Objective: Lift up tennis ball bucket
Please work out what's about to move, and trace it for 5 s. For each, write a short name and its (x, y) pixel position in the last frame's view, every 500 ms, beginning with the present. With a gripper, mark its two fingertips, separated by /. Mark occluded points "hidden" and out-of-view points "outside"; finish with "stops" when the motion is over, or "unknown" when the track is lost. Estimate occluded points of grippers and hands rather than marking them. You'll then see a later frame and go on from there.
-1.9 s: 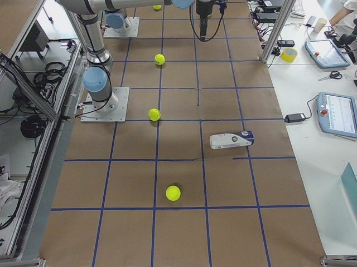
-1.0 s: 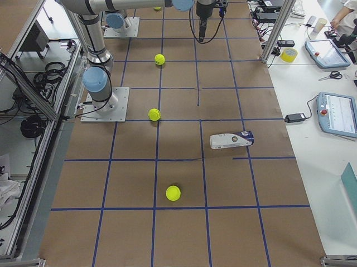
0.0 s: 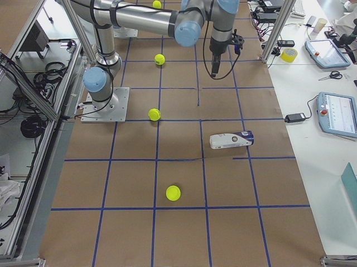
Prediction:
white and blue tennis ball can: (231, 140) (231, 140) (231, 140) (231, 140) (231, 140) (231, 141) (232, 141) (232, 140) (233, 139) (233, 137) (236, 121)
robot's right gripper: (214, 64)/(213, 77) (227, 110)/(230, 123) (233, 126)/(237, 139) (231, 131)/(236, 145) (228, 133)/(235, 146) (228, 134)/(234, 148) (229, 134)/(233, 148) (229, 135)/(232, 148) (229, 136)/(231, 148) (230, 135)/(232, 147) (233, 119)/(237, 130)

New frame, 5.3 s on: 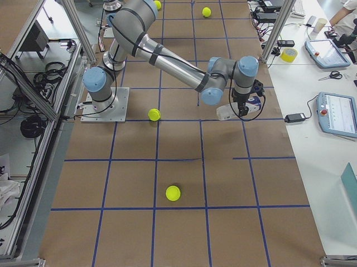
white and blue tennis ball can: (239, 108) (237, 81) (232, 66) (226, 52) (217, 42) (206, 38) (204, 37) (204, 39) (203, 44) stops
robot's right gripper: (235, 105)/(240, 116) (233, 79)/(240, 87) (229, 63)/(238, 68) (223, 51)/(233, 54) (213, 42)/(223, 43) (201, 40)/(211, 38) (200, 38)/(209, 36) (198, 41)/(208, 38) (197, 43)/(208, 41) (197, 42)/(209, 39) (202, 36)/(214, 33)

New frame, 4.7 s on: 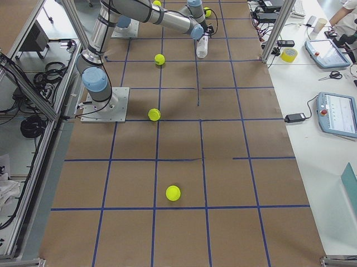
robot's left gripper: outside outside outside/(196, 1) (201, 10)/(201, 9) (203, 19)/(203, 18) (204, 27)/(204, 26) (203, 32)/(203, 30) (202, 35)/(202, 33) (202, 35)/(203, 34) (203, 34)/(203, 34) (208, 31)/(208, 31)
robot's right gripper: (198, 40)/(210, 38) (205, 32)/(218, 30) (211, 31)/(226, 32) (208, 32)/(220, 40) (200, 29)/(204, 39) (197, 26)/(197, 37) (197, 28)/(196, 38) (197, 28)/(196, 39) (196, 29)/(195, 40) stops

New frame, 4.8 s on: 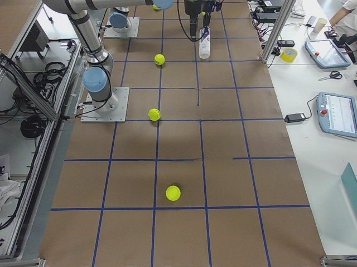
white and blue tennis ball can: (205, 43) (208, 39) (210, 35) (213, 30) (215, 27) (215, 29) stops
robot's left gripper: (206, 33)/(206, 32) (210, 28)/(210, 28) (214, 21)/(214, 21) (215, 19)/(215, 19) (216, 19)/(216, 19) (216, 24)/(216, 24) (216, 25)/(216, 25) (216, 19)/(216, 25) (214, 8)/(214, 16) outside outside

